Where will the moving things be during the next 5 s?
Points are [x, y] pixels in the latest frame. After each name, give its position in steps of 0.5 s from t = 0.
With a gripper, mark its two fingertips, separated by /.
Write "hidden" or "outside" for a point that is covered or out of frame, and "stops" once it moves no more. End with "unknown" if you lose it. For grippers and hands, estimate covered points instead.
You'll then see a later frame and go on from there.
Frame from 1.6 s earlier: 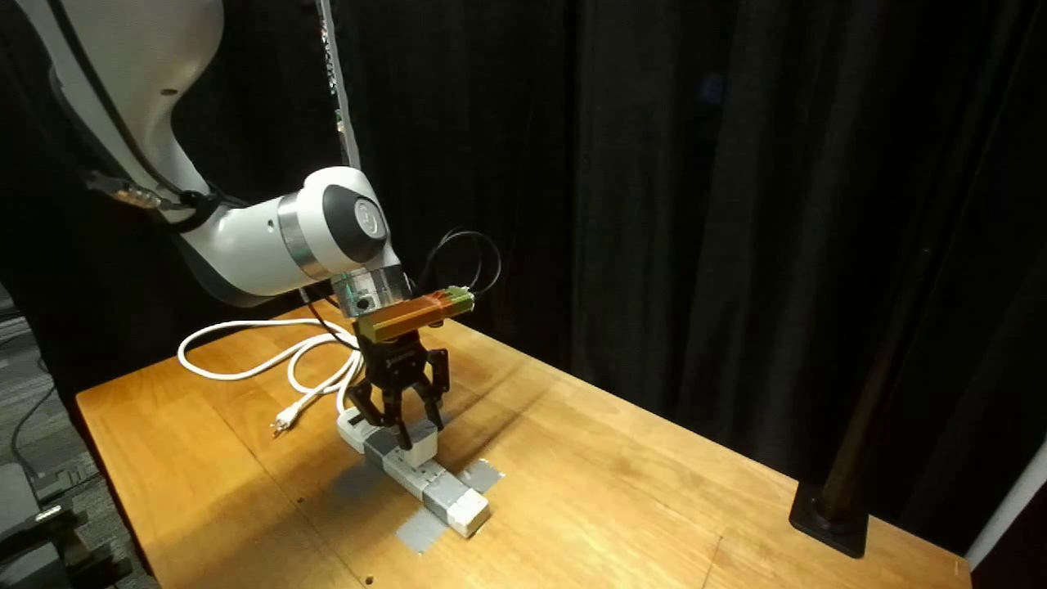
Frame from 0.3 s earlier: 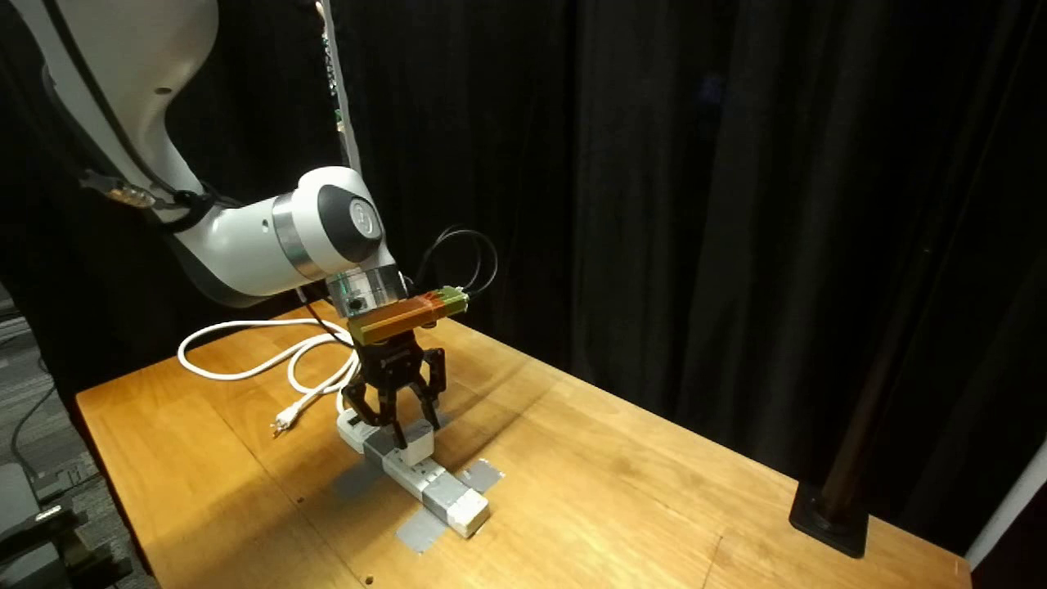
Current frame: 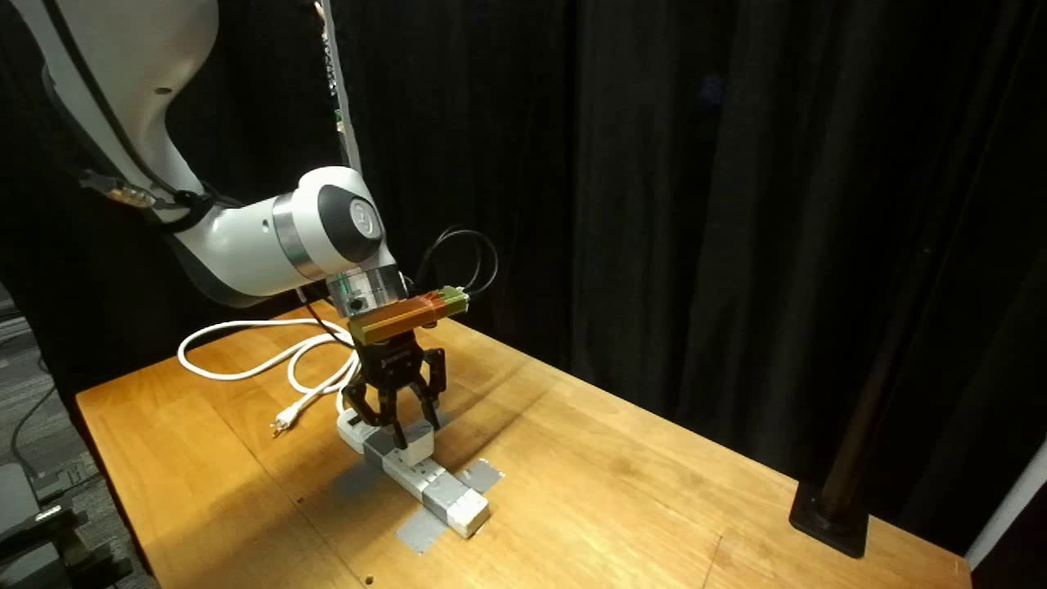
white plug adapter: [416, 443] [416, 443] [417, 443] [417, 443] [398, 471] [387, 464] [409, 429] [414, 419] [424, 427] [426, 434] [423, 441]
gripper: [434, 430]/[406, 446] [435, 430]/[407, 446] [435, 430]/[408, 447] [435, 431]/[408, 448] [417, 458]/[385, 477] [406, 454]/[371, 474] [428, 413]/[396, 434] [432, 404]/[403, 423] [442, 409]/[415, 428] [444, 428]/[417, 446] [438, 434]/[412, 452]

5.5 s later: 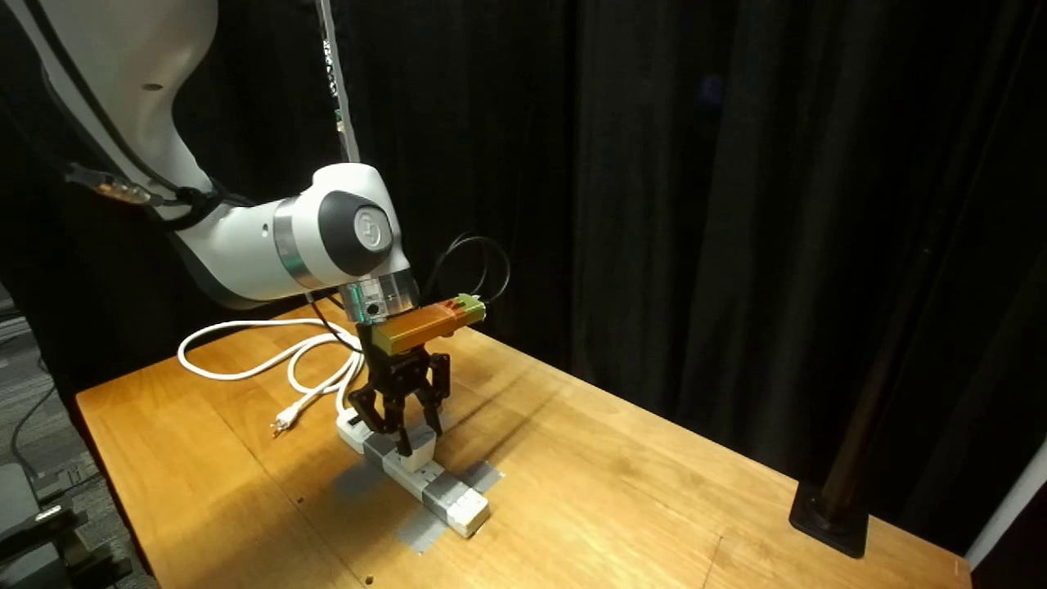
gripper: [436, 436]/[410, 453] [437, 439]/[411, 456] [433, 437]/[406, 455] [434, 437]/[406, 454] [436, 438]/[408, 452] [449, 467]/[406, 496] [459, 449]/[409, 492] [444, 452]/[382, 499] [411, 430]/[355, 471] [412, 394]/[400, 406] [404, 389]/[399, 394]

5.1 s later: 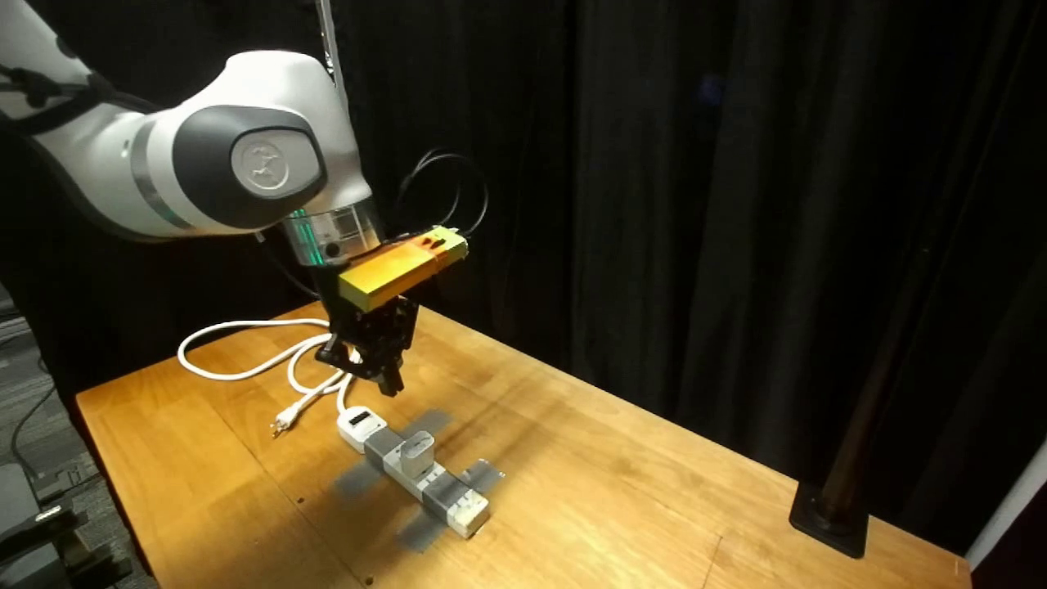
gripper: [398, 389]/[392, 394] [456, 342]/[452, 346] [472, 375]/[464, 382] [465, 387]/[457, 392] [433, 417]/[430, 420] [437, 434]/[434, 438] [432, 440]/[430, 443] [434, 438]/[432, 441] [435, 437]/[432, 440] [438, 429]/[435, 434] [422, 433]/[419, 437]

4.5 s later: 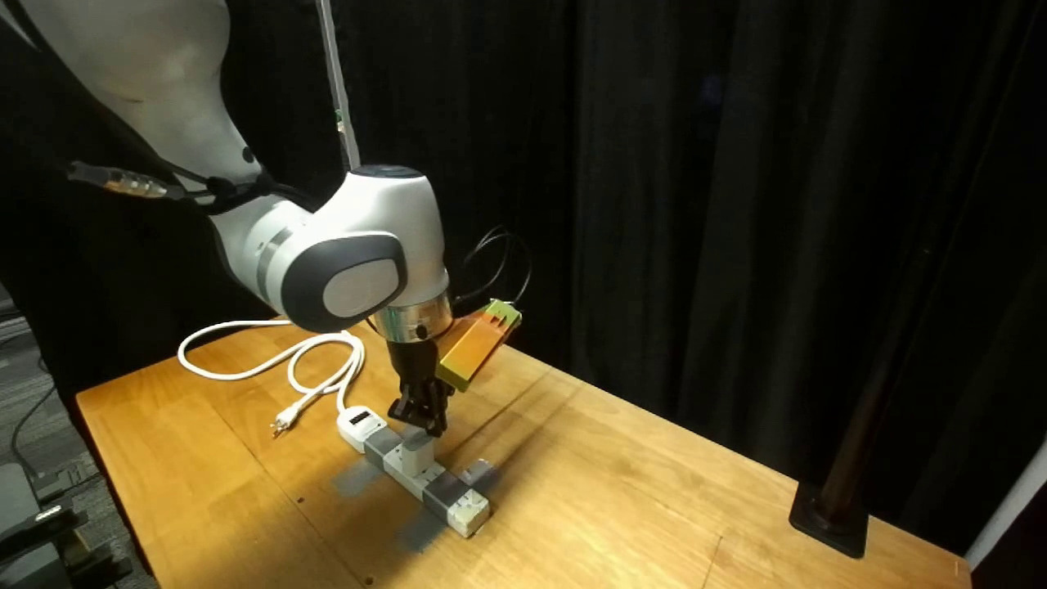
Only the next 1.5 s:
gripper: [439, 429]/[435, 434] [424, 433]/[420, 437] [418, 433]/[414, 437] [414, 414]/[380, 446]

